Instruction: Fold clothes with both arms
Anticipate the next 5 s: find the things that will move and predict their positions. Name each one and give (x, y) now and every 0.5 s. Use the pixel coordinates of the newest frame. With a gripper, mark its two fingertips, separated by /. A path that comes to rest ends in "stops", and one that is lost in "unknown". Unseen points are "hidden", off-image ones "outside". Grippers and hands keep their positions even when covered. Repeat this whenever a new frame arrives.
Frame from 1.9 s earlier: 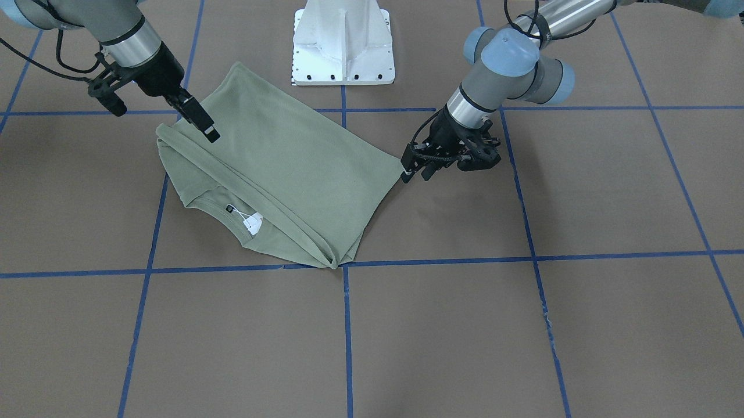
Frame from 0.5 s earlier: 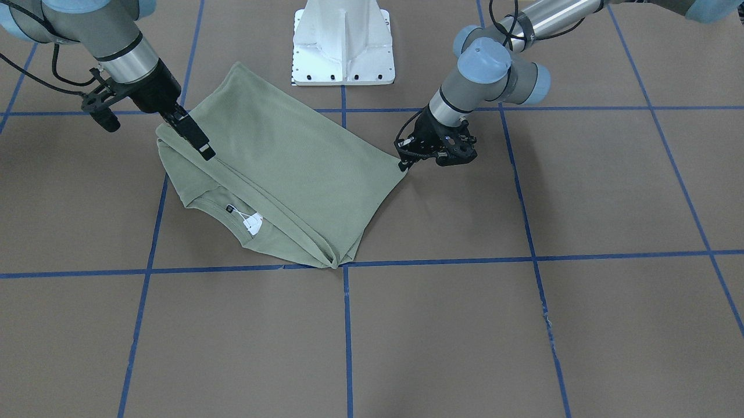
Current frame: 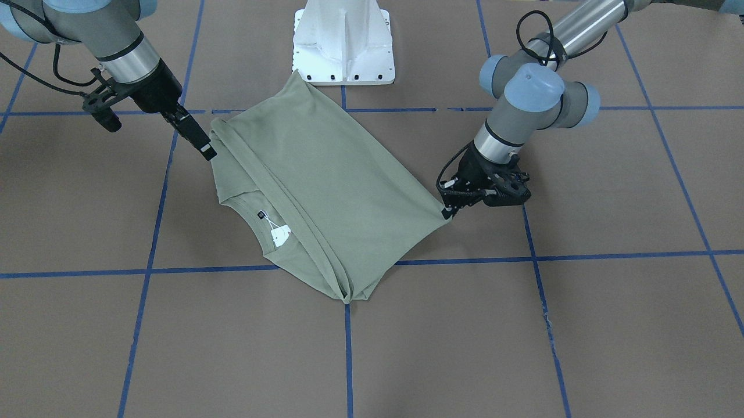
green T-shirt: (320, 189) (338, 215) (355, 242) (364, 254) stops
robot's left gripper: (446, 219)/(445, 219) (445, 320)/(444, 320) (450, 338)/(443, 338) (477, 276)/(452, 274) (485, 267)/(461, 264) (486, 266)/(461, 264) (485, 266)/(461, 264) (484, 265)/(460, 263) (483, 264)/(459, 262) (481, 263)/(457, 260) (485, 250)/(461, 246)
robot's right gripper: (212, 158)/(193, 139) (214, 157)/(195, 138) (233, 151)/(212, 134) (291, 143)/(261, 131) (327, 135)/(289, 130) (335, 140)/(297, 139) (329, 145)/(292, 144) (321, 145)/(284, 143) (281, 139)/(243, 139) (272, 132)/(232, 133) (297, 152)/(257, 153)

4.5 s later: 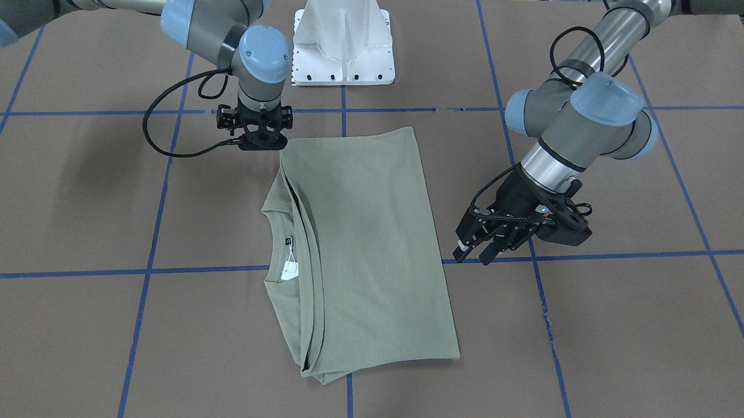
robot's left gripper: (481, 262)/(457, 260) (485, 248)/(461, 244) (492, 243)/(468, 238) stops
robot's right gripper: (273, 133)/(233, 133) (299, 155)/(259, 156) (310, 189)/(270, 192) (291, 216)/(251, 221) (243, 240)/(198, 247) (278, 238)/(233, 239) (317, 204)/(279, 194) (318, 177)/(286, 162) (314, 162)/(284, 146) (311, 157)/(283, 142) (308, 157)/(287, 146)

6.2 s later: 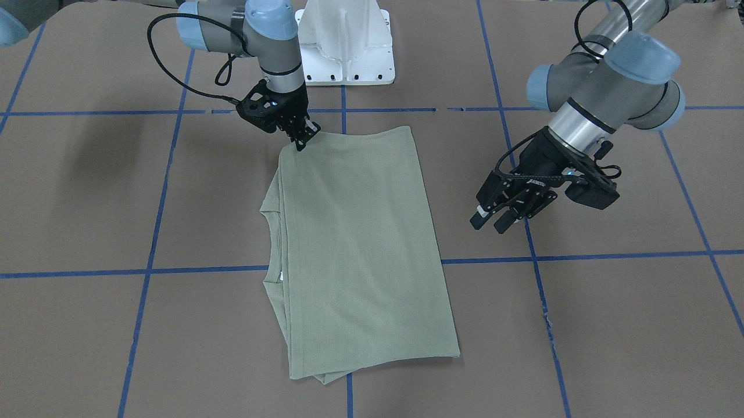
green T-shirt: (357, 252) (354, 244) (351, 237) (348, 229) (348, 229) (346, 221) (343, 213) (341, 205) (341, 220) (341, 239) (342, 252)
robot's left gripper: (495, 231)/(473, 227) (459, 172)/(442, 170) (435, 139)/(419, 142) (414, 114)/(397, 119) (408, 110)/(392, 114) (405, 116)/(399, 117) (401, 114)/(400, 114) (386, 78)/(385, 78) (386, 106)/(385, 106) (409, 187)/(408, 187) (421, 259)/(421, 259)
robot's right gripper: (300, 150)/(297, 148) (302, 128)/(299, 126) (299, 122)/(296, 120) (299, 121)/(296, 120) (299, 121)/(296, 119) (299, 121)/(296, 119) (298, 120)/(296, 118) (297, 102)/(294, 100) (290, 120)/(288, 118) (285, 202)/(283, 199) (289, 271)/(285, 267)

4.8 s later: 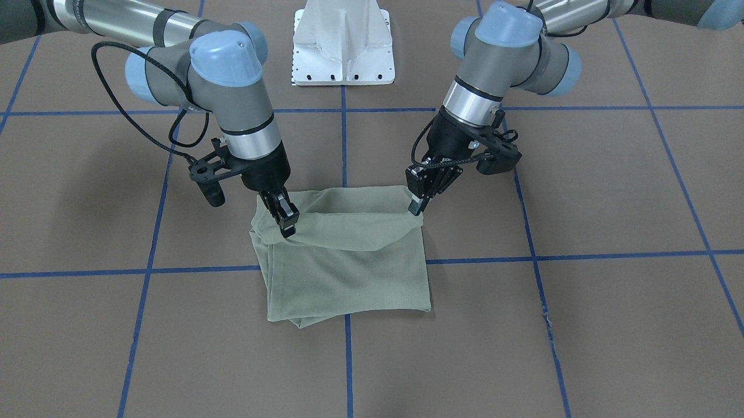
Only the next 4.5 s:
robot's left gripper: (416, 230)/(415, 230) (464, 303)/(451, 307) (526, 318)/(506, 320) (680, 292)/(656, 286) outside outside outside stops
robot's right gripper: (289, 247)/(287, 245) (263, 316)/(245, 302) (150, 349)/(111, 330) outside outside outside outside outside outside outside

